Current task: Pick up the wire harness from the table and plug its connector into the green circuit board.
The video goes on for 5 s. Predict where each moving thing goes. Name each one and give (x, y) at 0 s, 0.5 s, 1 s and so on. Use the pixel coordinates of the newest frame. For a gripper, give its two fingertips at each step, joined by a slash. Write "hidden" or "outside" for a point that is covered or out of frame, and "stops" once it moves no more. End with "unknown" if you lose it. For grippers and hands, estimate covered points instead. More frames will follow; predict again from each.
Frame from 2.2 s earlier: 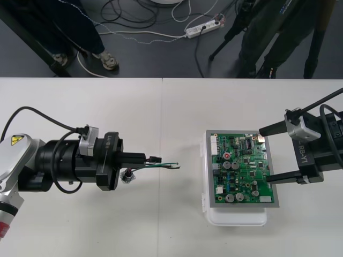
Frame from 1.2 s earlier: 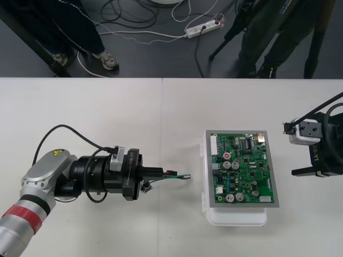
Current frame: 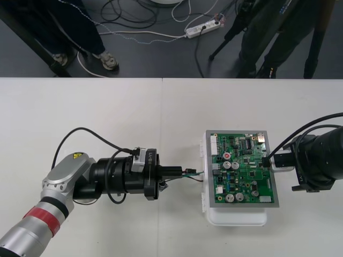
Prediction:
wire harness: (181, 177) (185, 176) (189, 175) (190, 175) stops
robot's left gripper: (178, 176)/(178, 175) (188, 174)/(188, 173) (193, 176)/(193, 175) (195, 176)/(195, 176) (195, 176)/(195, 175) (197, 179)/(197, 178) (198, 177)/(198, 177) (198, 178)/(198, 177) (200, 177)/(200, 176) (200, 177)/(200, 176) (201, 181)/(201, 171)
robot's right gripper: (293, 184)/(285, 149) (288, 182)/(281, 148) (278, 184)/(272, 150) (274, 186)/(269, 152) (272, 187)/(268, 154) stops

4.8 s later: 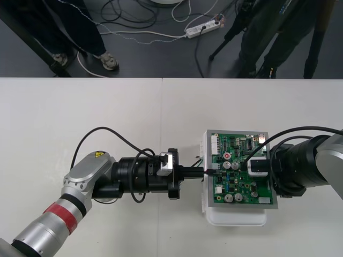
robot's left gripper: (200, 177)/(200, 176) (201, 188)/(199, 160) (191, 189)/(189, 153) (160, 184)/(161, 149) (138, 171)/(141, 135) (120, 166)/(124, 127) (94, 159)/(101, 116) (77, 160)/(88, 117) (65, 161)/(78, 117) (60, 163)/(74, 119) (60, 164)/(74, 120)
robot's right gripper: (271, 188)/(267, 155) (271, 188)/(267, 155) (277, 191)/(271, 157) (299, 185)/(292, 150) (291, 177)/(283, 138) (291, 172)/(280, 129) (284, 159)/(276, 116) (283, 149)/(276, 105) (287, 155)/(278, 111) (287, 151)/(283, 109) (286, 164)/(281, 120)

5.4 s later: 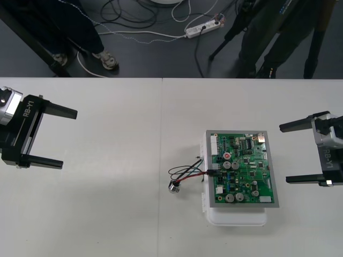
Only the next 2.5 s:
robot's right gripper: (286, 175)/(280, 130) (286, 176)/(280, 132) (284, 179)/(278, 137) stops

